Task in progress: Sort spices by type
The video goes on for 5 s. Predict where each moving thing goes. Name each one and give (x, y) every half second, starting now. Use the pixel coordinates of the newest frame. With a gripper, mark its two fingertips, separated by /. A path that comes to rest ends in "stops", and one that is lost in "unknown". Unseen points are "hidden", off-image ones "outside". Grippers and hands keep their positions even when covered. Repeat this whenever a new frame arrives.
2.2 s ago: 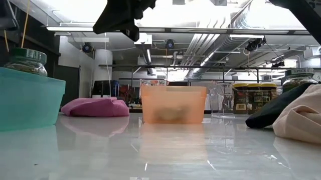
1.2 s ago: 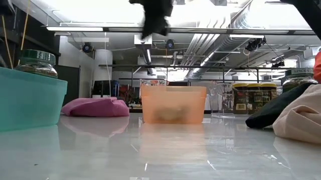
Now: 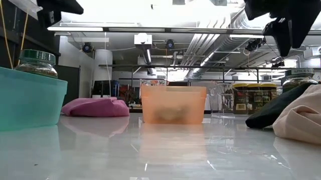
spice jar with white-labelled green lid: (300, 93) (300, 93) (263, 66) (226, 39) (190, 12) (125, 5) (111, 3) (102, 0) (101, 0) hidden hidden
robot's left gripper: (83, 12)/(83, 12) (83, 19)/(83, 19) (85, 14)/(85, 14) (94, 11)/(94, 11) (87, 11)/outside (71, 7)/outside (102, 3)/outside (112, 12)/outside (110, 15)/(105, 0) (48, 8)/outside outside
robot's right gripper: (296, 48)/(285, 56) (308, 60)/(286, 67) (311, 89)/(290, 91) (293, 87)/(283, 88) (194, 5)/(196, 14) outside/(126, 7) outside/(119, 5) outside outside outside outside/(138, 1)

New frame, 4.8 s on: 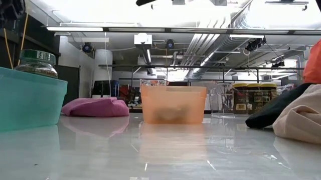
spice jar with plain green lid: (36, 87) (36, 87) (36, 87) (36, 87) (36, 87) (36, 87) (36, 87) (37, 87) (43, 88) (45, 88) (48, 88)
spice jar with white-labelled green lid: hidden hidden hidden (0, 13) (1, 15) (2, 19) (4, 32) (4, 48) (13, 72) (9, 78) (5, 82)
robot's left gripper: outside outside outside outside outside (8, 40)/outside (12, 58)/outside (12, 77)/outside (25, 94)/(11, 95) (25, 105)/(8, 108) (33, 109)/(18, 114)
robot's right gripper: outside/(137, 4) outside outside outside outside (49, 11)/(49, 11) (39, 28)/(39, 28) (37, 27)/(37, 27) (38, 28)/(38, 28) (58, 52)/(58, 52) (53, 67)/(53, 67)

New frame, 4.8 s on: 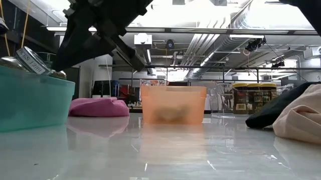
teal plastic bin: (33, 100) (35, 100) (35, 100) (36, 100) stops
spice jar with plain green lid: (46, 88) (50, 88) (53, 88) (57, 88) (60, 89) (65, 89) (67, 89) (66, 88) (61, 88) stops
spice jar with white-labelled green lid: (6, 81) (4, 83) (10, 77) (15, 71) (21, 65) (27, 66) (25, 74) (16, 79) (12, 82) stops
robot's left gripper: (30, 109)/(13, 114) (37, 108)/(23, 113) (27, 107)/(15, 109) (36, 73)/(31, 64) (53, 89)/(52, 81) (60, 94)/(60, 87) (67, 95)/(69, 88) (62, 84)/(62, 76) (51, 60)/(43, 48) (45, 30)/(32, 18) (50, 8)/outside
robot's right gripper: (55, 69)/(55, 69) (53, 67)/(53, 67) (51, 66)/(51, 66) (42, 45)/(42, 45) (64, 57)/(64, 57) (68, 59)/(68, 59) (61, 53)/(61, 53) (48, 43)/(48, 43) (48, 32)/(48, 32) (53, 28)/(53, 28) (56, 30)/(56, 30)

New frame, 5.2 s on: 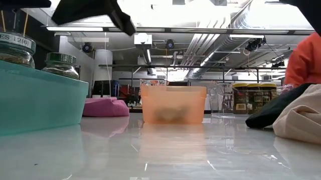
spice jar with white-labelled green lid: (10, 82) (10, 82) (10, 82) (18, 83) (33, 84) (41, 85) (41, 85) (41, 85) (44, 85) (52, 85) (52, 85)
robot's left gripper: (51, 3)/outside (9, 1)/outside outside outside (20, 96)/(20, 96) outside outside outside outside outside outside
robot's right gripper: (56, 24)/(56, 24) outside outside outside outside outside (144, 23)/(144, 23) (189, 15)/(189, 15) outside outside (223, 8)/(223, 8)

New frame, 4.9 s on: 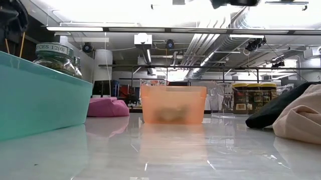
robot's left gripper: outside outside (123, 8)/(123, 8) (92, 32)/(92, 32) (90, 42)/(90, 42) (90, 42)/(90, 42) (90, 42)/(90, 42) (90, 42)/(90, 42) (84, 33)/(84, 33) (85, 34)/(85, 34) (85, 38)/(85, 38)
robot's right gripper: (208, 7)/(209, 7) (234, 30)/(234, 30) (239, 11)/(239, 11) (240, 11)/(240, 11) (264, 5)/(264, 5) (253, 28)/(253, 28) (249, 52)/(249, 52) (250, 58)/(250, 58) (253, 41)/(253, 41) stops

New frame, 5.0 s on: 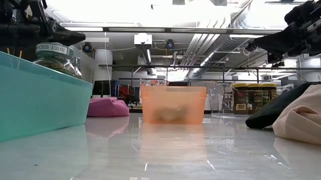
robot's left gripper: (85, 38)/(85, 38) (85, 38)/(85, 38) (85, 39)/(85, 39) (85, 46)/(85, 46) (76, 39)/(76, 39) stops

